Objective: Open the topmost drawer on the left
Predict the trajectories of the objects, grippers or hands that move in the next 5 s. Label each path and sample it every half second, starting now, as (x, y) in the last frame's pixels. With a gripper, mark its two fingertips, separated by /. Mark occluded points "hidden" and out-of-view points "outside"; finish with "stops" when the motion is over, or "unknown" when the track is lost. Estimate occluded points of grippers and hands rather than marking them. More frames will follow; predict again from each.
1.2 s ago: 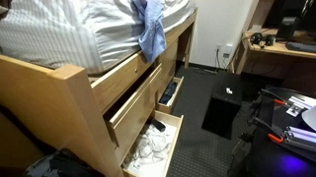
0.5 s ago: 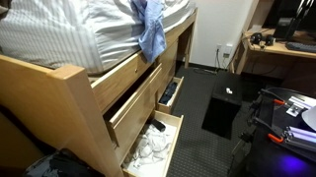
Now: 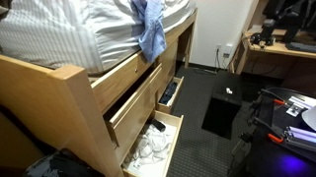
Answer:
gripper: (282, 41)/(263, 36) (280, 38)/(261, 31) (234, 53)/(214, 48) (224, 73)/(204, 69) (208, 73)/(189, 65) (200, 82)/(181, 75) (196, 102)/(178, 98) (180, 109)/(164, 103) (166, 97)/(151, 90) (149, 90)/(135, 82) (149, 92)/(135, 84)

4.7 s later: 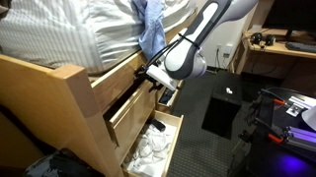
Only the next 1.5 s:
gripper: (149, 90)/(135, 82) (150, 95)/(137, 87) (150, 96)/(137, 89) (145, 97)/(133, 88)

